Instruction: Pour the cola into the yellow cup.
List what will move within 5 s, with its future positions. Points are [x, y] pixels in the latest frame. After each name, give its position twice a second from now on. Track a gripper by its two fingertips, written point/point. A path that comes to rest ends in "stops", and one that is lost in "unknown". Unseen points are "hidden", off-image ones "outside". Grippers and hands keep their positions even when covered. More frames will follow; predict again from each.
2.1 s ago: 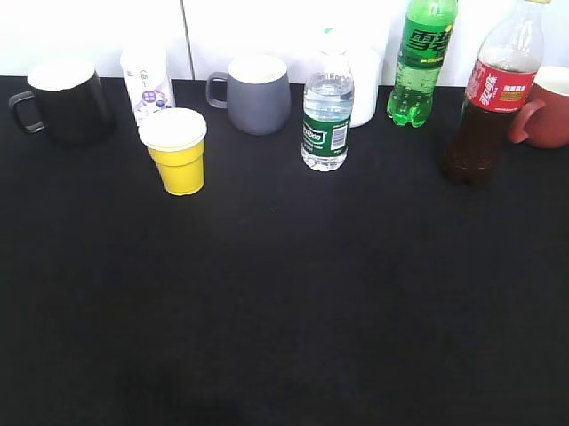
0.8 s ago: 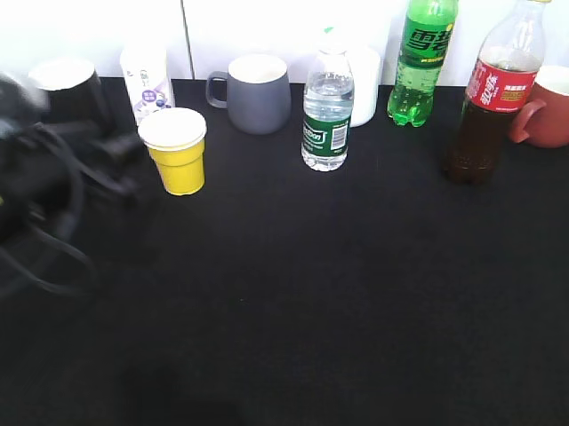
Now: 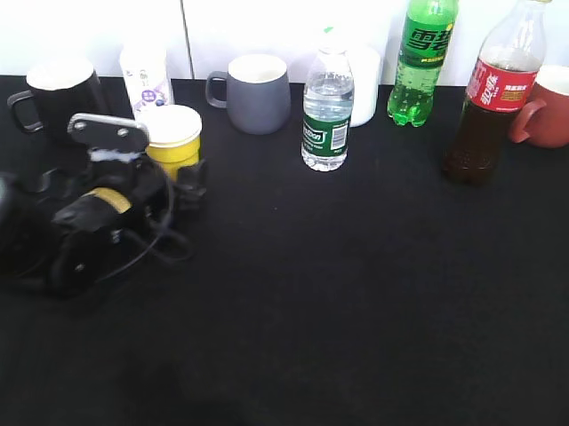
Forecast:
yellow paper cup: [172, 146] [200, 134] [231, 133] [242, 138] [242, 137] [242, 137] [242, 137] [242, 137] [255, 138] [338, 149] [411, 156]
cola bottle with red label: [495, 92] [495, 92] [495, 92] [495, 92] [495, 92] [496, 92] [497, 91] [498, 91] [495, 87] [487, 60] [486, 40]
robot's left gripper: [157, 163]/[203, 169] [180, 136]/[212, 143] [261, 155]/[283, 178] [265, 157]/[287, 181] [265, 157]/[287, 181] [265, 157]/[287, 181] [265, 157]/[287, 181] [265, 157]/[287, 181] [265, 157]/[287, 181] [331, 163]/[353, 194] [405, 176]/[434, 209]
robot's right gripper: outside outside outside outside [516, 154]/[564, 156] [485, 101]/[536, 93] [470, 86]/[518, 78] [460, 92]/[501, 84] [463, 90]/[496, 83] [438, 60]/[468, 20] [439, 64]/[462, 7]

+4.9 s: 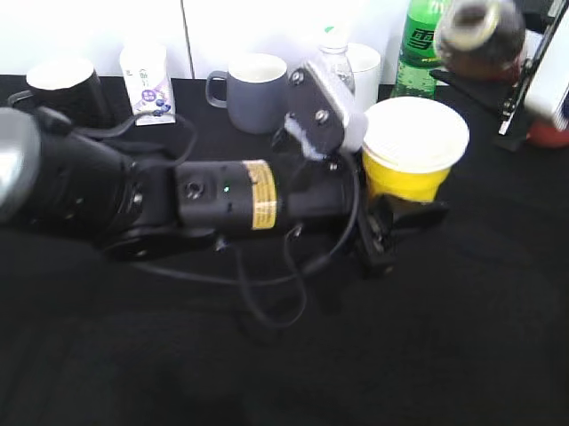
yellow paper cup: [412, 157] [409, 157] [409, 165] [411, 172] [412, 175] [377, 133] [270, 88] [173, 108] [141, 118] [146, 124] [150, 129]
cola bottle with red label: [484, 40] [492, 41] [493, 41] [493, 42] [489, 37] [484, 43] [482, 53] [486, 59] [485, 67] [483, 78] [480, 88]
robot's left gripper: [409, 179]/[437, 213] [404, 177]/[433, 209] [403, 188]/[431, 221] [405, 195]/[431, 231] [404, 198]/[430, 233] [403, 176]/[430, 208] [257, 100]/[284, 120] [152, 124]/[178, 135] [162, 141]/[187, 150] [146, 157]/[182, 169] [113, 161]/[152, 177]
robot's right gripper: [438, 64]/[462, 9] [452, 48]/outside [458, 41]/outside [459, 40]/outside [444, 55]/outside [438, 40]/[462, 33] [440, 35]/[465, 30] [444, 50]/[471, 44] [444, 50]/[472, 44] [450, 63]/[481, 50] [447, 80]/[479, 68]

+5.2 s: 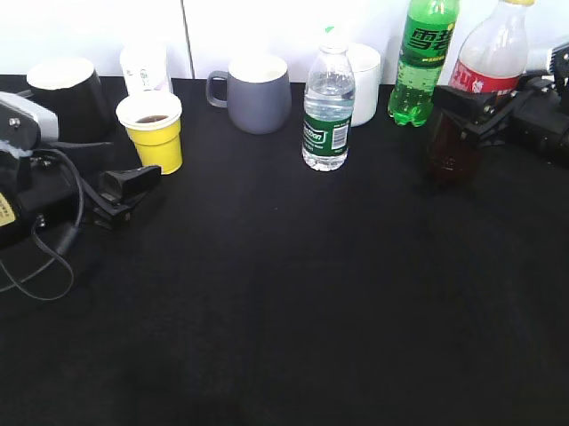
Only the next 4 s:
robot's left gripper: [115, 155]/[154, 173] [118, 152]/[156, 172] [118, 155]/[156, 175] [98, 169]/[138, 187] [23, 208]/[77, 222] outside outside stops
robot's right gripper: [441, 92]/[473, 80] [441, 97]/[478, 84] [440, 130]/[481, 118] [482, 141]/[531, 126] outside outside stops

